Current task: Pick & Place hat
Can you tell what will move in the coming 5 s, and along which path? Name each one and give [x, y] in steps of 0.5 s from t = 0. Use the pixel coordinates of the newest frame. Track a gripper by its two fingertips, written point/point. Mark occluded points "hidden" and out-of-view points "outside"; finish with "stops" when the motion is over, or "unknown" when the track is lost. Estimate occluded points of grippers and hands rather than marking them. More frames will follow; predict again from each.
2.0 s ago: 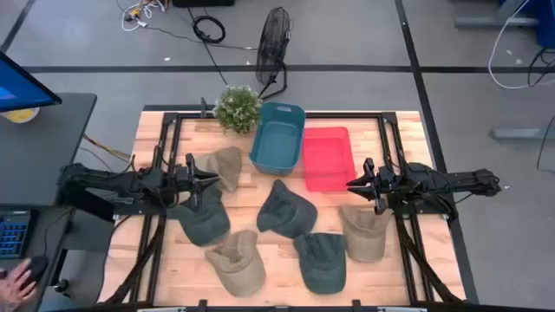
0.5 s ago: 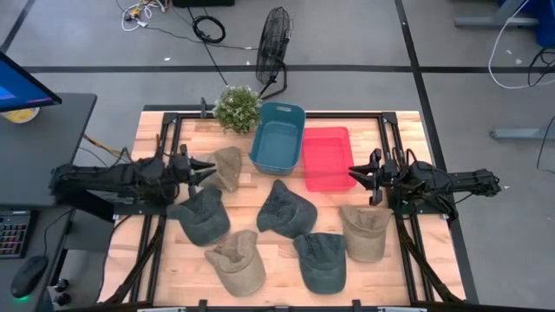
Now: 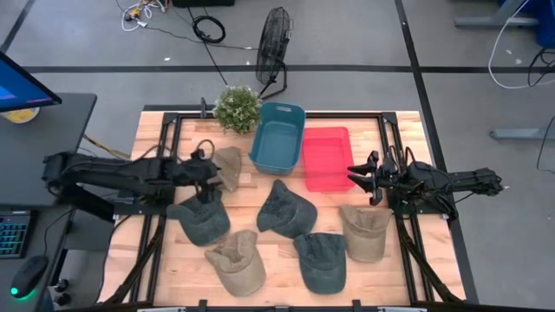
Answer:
tan cap: [217, 169] [219, 169] [235, 157] [254, 146] [272, 134] [274, 137] [276, 140] stops
robot's left gripper: [220, 171]/[223, 183] [222, 174]/[224, 181] [238, 170]/[239, 170] [252, 140]/[252, 140] [275, 125]/[275, 125] [274, 132]/[277, 137] [272, 127]/[277, 138] [257, 157]/[260, 169] [253, 152]/[258, 163] [252, 153]/[257, 164] [248, 157]/[253, 167]
robot's right gripper: [347, 176]/[347, 169] [344, 180]/[344, 172] [344, 180]/[344, 172] [344, 180]/[345, 172] [344, 180]/[344, 172] [344, 180]/[344, 172] [345, 179]/[345, 171] [346, 187]/[345, 179] [357, 215]/[356, 208] [367, 236]/[366, 229] [358, 230]/[358, 227]

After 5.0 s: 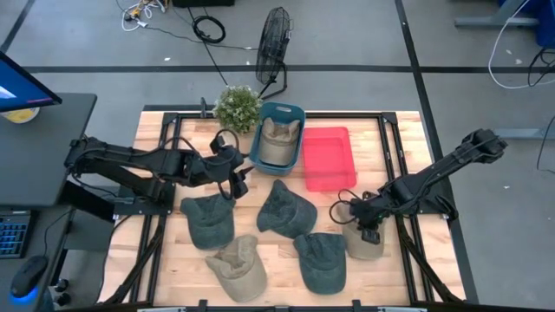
tan cap: [362, 231] [342, 217] [306, 141] [280, 134] [279, 140] stops
robot's left gripper: [248, 157]/[253, 167] [248, 159]/[253, 169] [248, 159]/[253, 169] [248, 158]/[253, 169] [248, 159]/[253, 169] [248, 159]/[253, 169] [241, 198]/[243, 209] [235, 244]/[236, 254] [239, 270]/[241, 279] [240, 270]/[241, 279] [234, 264]/[237, 274]
robot's right gripper: [358, 230]/[358, 227] [343, 208]/[343, 208] [309, 139]/[309, 138] [281, 131]/[281, 131] [281, 145]/[281, 144] [282, 143]/[284, 136] [284, 153]/[284, 141] [285, 155]/[285, 144] [286, 155]/[285, 143] [285, 155]/[285, 144] [283, 160]/[283, 149]

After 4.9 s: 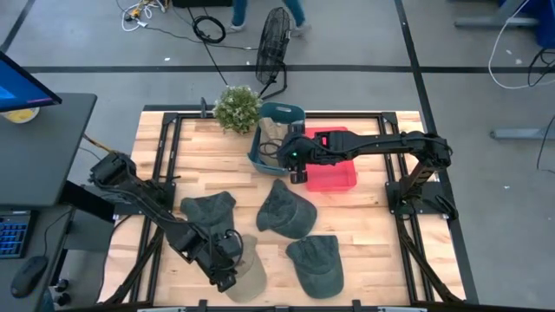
tan cap: [239, 269] [243, 271] [243, 269] [248, 223] [270, 156] [277, 140] stops
robot's left gripper: [233, 264]/[236, 273] [235, 265]/[238, 278] [238, 270]/[238, 270] [237, 228]/[237, 228] [260, 154]/[260, 155] [267, 139]/[267, 139] [271, 151]/[270, 153] [272, 148]/[269, 158] [247, 146]/[249, 157] [244, 162]/[246, 173] [247, 160]/[249, 170]
robot's right gripper: [284, 159]/[283, 148] [283, 160]/[282, 149] [283, 161]/[282, 149] [304, 162]/[303, 150] [329, 162]/[330, 150] [329, 163]/[330, 151] [329, 163]/[330, 151] [329, 163]/[330, 151] [329, 174]/[328, 161] [305, 216]/[299, 206] [293, 220]/[287, 211]

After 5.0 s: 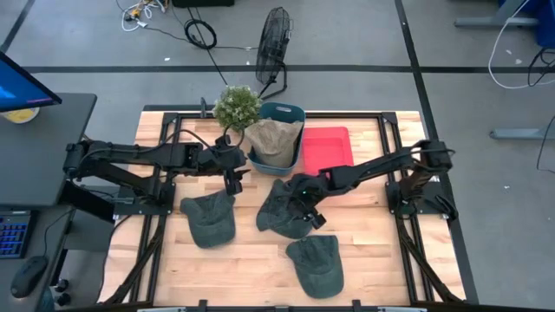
dark green cap: [287, 211] [293, 200] [299, 189] [309, 174] [324, 152] [328, 154] stops
dark green cap: [317, 265] [317, 265] [317, 265] [317, 265] [317, 265] [317, 265] [317, 265] [317, 265] [317, 265] [317, 265] [318, 253]
robot's right gripper: [293, 220]/[287, 211] [292, 218]/[288, 212] [288, 214]/[288, 214] [327, 163]/[327, 163] [327, 151]/[327, 151] [325, 163]/[325, 162] [325, 167]/[326, 159] [325, 222]/[321, 211] [330, 268]/[324, 258] [326, 275]/[321, 267] [327, 267]/[327, 266]

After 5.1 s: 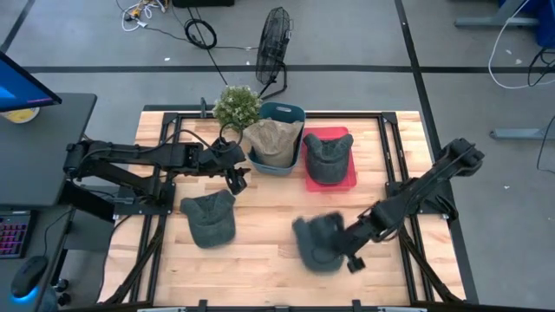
dark green cap: [319, 242] [330, 161] [329, 156] stops
dark green cap: [210, 218] [210, 218] [210, 218] [210, 218] [210, 218] [210, 218] [211, 218] [228, 224] [256, 216] [266, 208] [270, 205]
robot's left gripper: [245, 161]/[250, 170] [249, 162]/[253, 171] [251, 166]/[255, 175] [252, 174]/[255, 184] [223, 195]/[227, 203] [213, 212]/[219, 220] [211, 217]/[216, 225] [225, 228]/[225, 228] [255, 220]/[255, 220] [261, 214]/[261, 214] [270, 209]/[270, 209]
robot's right gripper: [328, 252]/[328, 252] [333, 174]/[333, 173] [333, 163]/[333, 163] [327, 170]/[326, 168] [335, 174]/[333, 164] [314, 203]/[310, 192] [311, 214]/[307, 203] [308, 215]/[304, 203] [290, 226]/[285, 214] [273, 222]/[268, 211] [280, 210]/[276, 200]

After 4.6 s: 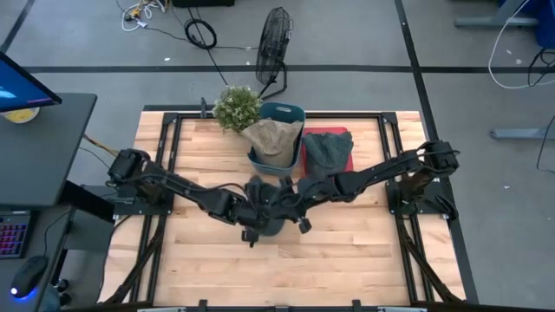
dark green cap: [267, 206] [271, 204] [275, 202] [278, 201] [289, 207] [314, 185] [326, 163] [327, 156] stops
robot's left gripper: [263, 212]/[263, 212] [270, 208]/[270, 208] [271, 205]/[271, 205] [274, 206]/[274, 206] [274, 201]/[276, 208] [272, 194]/[275, 201] [271, 193]/[274, 200] [271, 193]/[274, 201] [270, 193]/[273, 200] [267, 191]/[269, 199] [252, 178]/[255, 186]
robot's right gripper: [275, 218]/[270, 206] [281, 212]/[277, 201] [281, 213]/[278, 202] [283, 210]/[281, 205] [293, 220]/[292, 220] [320, 200]/[320, 200] [333, 177]/[333, 177] [333, 169]/[333, 169] [336, 180]/[336, 180] [342, 178]/[340, 170] [336, 178]/[335, 168]

